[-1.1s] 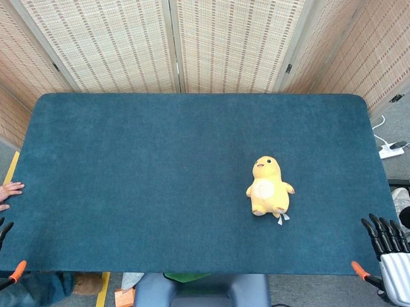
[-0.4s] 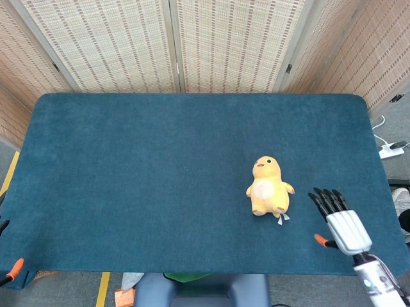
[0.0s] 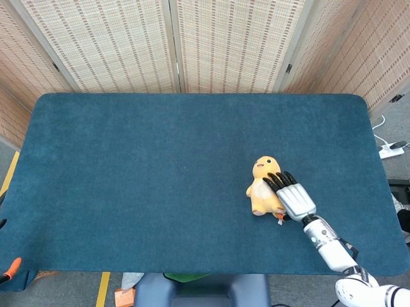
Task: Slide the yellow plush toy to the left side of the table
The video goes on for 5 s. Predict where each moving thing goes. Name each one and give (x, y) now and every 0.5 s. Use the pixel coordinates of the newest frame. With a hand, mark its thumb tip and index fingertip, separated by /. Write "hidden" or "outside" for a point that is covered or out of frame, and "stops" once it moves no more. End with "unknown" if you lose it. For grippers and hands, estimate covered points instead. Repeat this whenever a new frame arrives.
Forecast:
yellow plush toy: (268, 187) (244, 195) (194, 215) (182, 223) (183, 223) (183, 223) (182, 223) (182, 224) (180, 227) (151, 222) (118, 227)
left robot hand: (19, 258)/(6, 220) (17, 260)/(3, 221) (17, 261)/(4, 222) (18, 261)/(4, 223) (46, 259)/(41, 221) (122, 254)/(135, 220) (160, 251)/(182, 220) (168, 248)/(192, 219) (174, 245)/(191, 223) (146, 241)/(160, 219) (111, 244)/(124, 220)
right robot hand: (276, 214)/(263, 178) (252, 215)/(237, 192) (206, 233)/(185, 212) (204, 241)/(179, 215) (264, 246)/(249, 209) (341, 260)/(345, 216) (365, 267)/(375, 222) (367, 267)/(379, 221) (365, 268)/(374, 223) (359, 271)/(367, 225) (341, 270)/(345, 226)

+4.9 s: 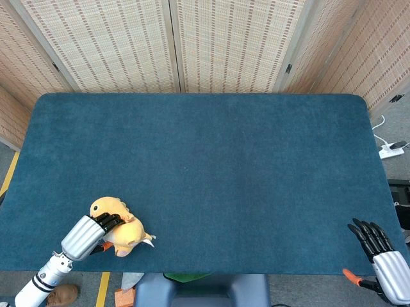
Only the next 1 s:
left robot hand: (112, 243)/(125, 222) (106, 248)/(119, 214) (76, 255)/(80, 216)
right robot hand: (343, 270)/(348, 225) (332, 272)/(333, 227) (336, 272)/(340, 227)

